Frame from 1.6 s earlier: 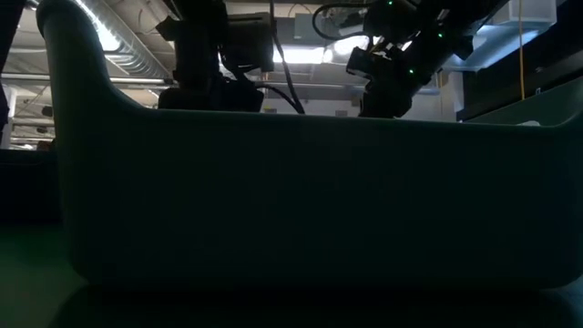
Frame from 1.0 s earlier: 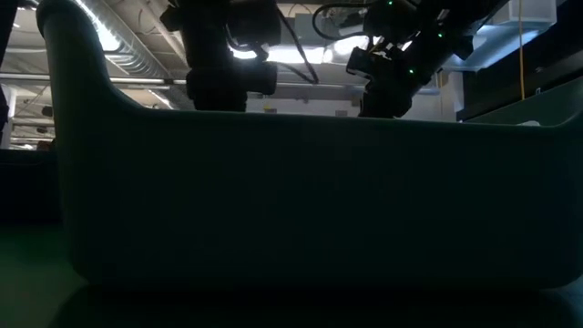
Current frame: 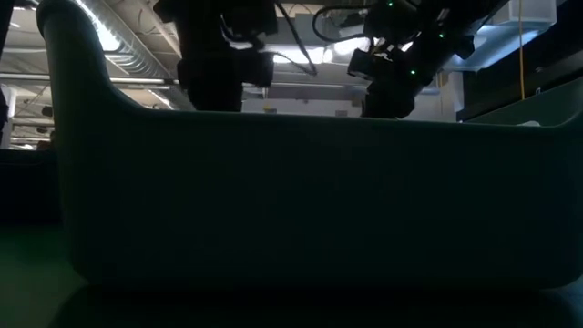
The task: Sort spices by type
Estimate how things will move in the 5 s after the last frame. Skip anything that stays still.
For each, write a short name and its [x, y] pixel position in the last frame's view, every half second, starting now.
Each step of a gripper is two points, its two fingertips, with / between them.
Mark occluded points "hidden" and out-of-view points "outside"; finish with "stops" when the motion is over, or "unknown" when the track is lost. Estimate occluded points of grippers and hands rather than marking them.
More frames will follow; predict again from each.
robot's left gripper: [233, 153]/[233, 153] [233, 107]/[232, 107] [208, 94]/[208, 94] [238, 122]/[238, 122] [222, 168]/[222, 168] [216, 174]/[216, 174] [192, 178]/[192, 178] [202, 156]/[202, 155] [180, 170]/[180, 170] [179, 187]/[179, 187] [193, 187]/[193, 187]
robot's right gripper: [346, 134]/[346, 132] [408, 92]/[396, 104] [373, 50]/[367, 81] [360, 95]/[361, 109] [360, 136]/[363, 136] [353, 147]/[355, 145] [347, 154]/[349, 153] [348, 154]/[349, 153] [348, 154]/[350, 153] [348, 154]/[350, 153] [352, 151]/[354, 151]

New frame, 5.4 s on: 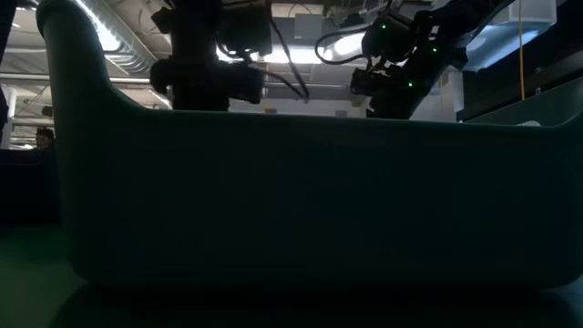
clear jar of tan spice: hidden hidden hidden hidden hidden hidden hidden hidden hidden [344, 55] [299, 60]
robot's left gripper: [210, 167]/[210, 167] [238, 152]/[238, 152] [269, 137]/[269, 137] [288, 126]/[288, 126] [308, 111]/[308, 111] [277, 64]/[277, 64] [244, 63]/[244, 62] [243, 58]/[243, 58] [243, 59]/[243, 59] [219, 27]/[218, 27] [188, 8]/[187, 8]
robot's right gripper: [353, 146]/[354, 147] [352, 146]/[354, 147] [351, 146]/[353, 146] [373, 169]/[368, 170] [365, 168]/[362, 167] [412, 108]/[404, 116] [417, 74]/[396, 104] [407, 120]/[387, 135] [399, 136]/[384, 144] [399, 61]/[382, 79] outside/[288, 13]

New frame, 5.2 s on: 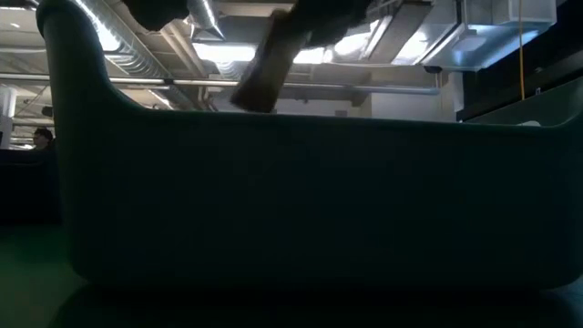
clear jar of tan spice: [269, 63] [265, 116] [259, 146] hidden hidden hidden hidden hidden hidden hidden hidden
robot's left gripper: [184, 13]/[183, 13] [183, 16]/[183, 15] [184, 16]/[184, 16] [184, 17]/[183, 17] [186, 18]/[186, 18] [187, 18]/[186, 18] [187, 18]/[187, 18] [188, 19]/[187, 18] [188, 19]/[187, 18] [188, 19]/[187, 18] [189, 29]/[189, 28]
robot's right gripper: [275, 24]/[276, 37] [266, 89]/[268, 93] [261, 126]/[264, 125] [290, 58]/[288, 65] [428, 49]/[418, 54] [507, 128]/[494, 125] [547, 152]/[529, 144] [562, 168]/[547, 158] outside/[571, 178] outside/[572, 184] [572, 186]/[561, 182]

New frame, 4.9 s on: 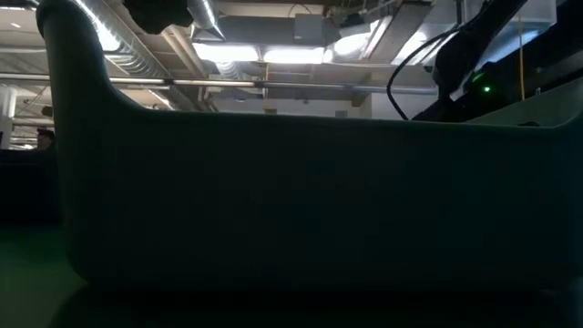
clear container of orange-brown spice: hidden hidden hidden [444, 47] hidden [439, 77] [438, 144] hidden hidden hidden hidden
robot's left gripper: [189, 23]/[188, 22] [200, 44]/[200, 44] [193, 26]/[193, 25] outside outside outside outside outside outside outside outside
robot's right gripper: [581, 188]/[568, 182] [544, 178]/[532, 174] [536, 147]/[518, 146] [481, 17]/[457, 43] outside outside/[435, 50] [473, 107]/[443, 132] [492, 159]/[453, 171] [528, 40]/[450, 103] outside outside

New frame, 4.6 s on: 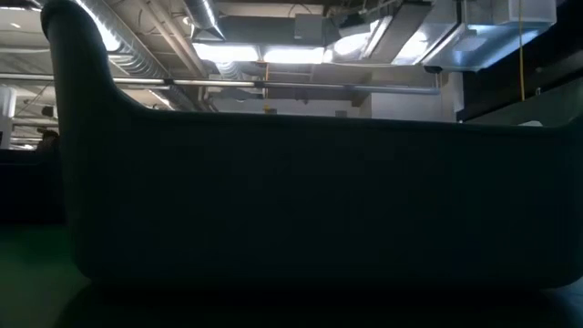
robot's left gripper: outside outside [180, 10]/outside [173, 8]/outside [173, 8]/outside [173, 8]/outside [162, 1]/outside [164, 2]/outside outside outside outside
robot's right gripper: outside outside outside outside outside outside outside outside outside [548, 71]/[536, 83] [468, 124]/[473, 130]

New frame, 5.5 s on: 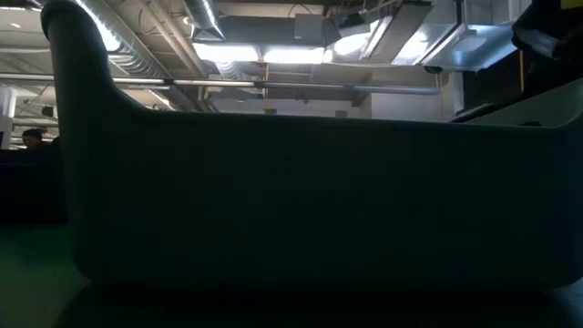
dark-capped jar of green herbs: hidden hidden hidden hidden [430, 63] [389, 47] [348, 30] [326, 18] [314, 10] [227, 17] [93, 32]
robot's left gripper: outside outside outside outside outside outside [301, 4]/outside [304, 9]/outside outside outside [73, 47]/[57, 30]
robot's right gripper: [458, 148]/[466, 152] [487, 176]/[477, 163] [439, 209]/[409, 183] [463, 210]/[449, 203] [423, 69]/[416, 72] [347, 34]/[345, 40] [336, 29]/[334, 35] [306, 6]/[306, 14] outside/[305, 10] outside [343, 1]/[330, 26]

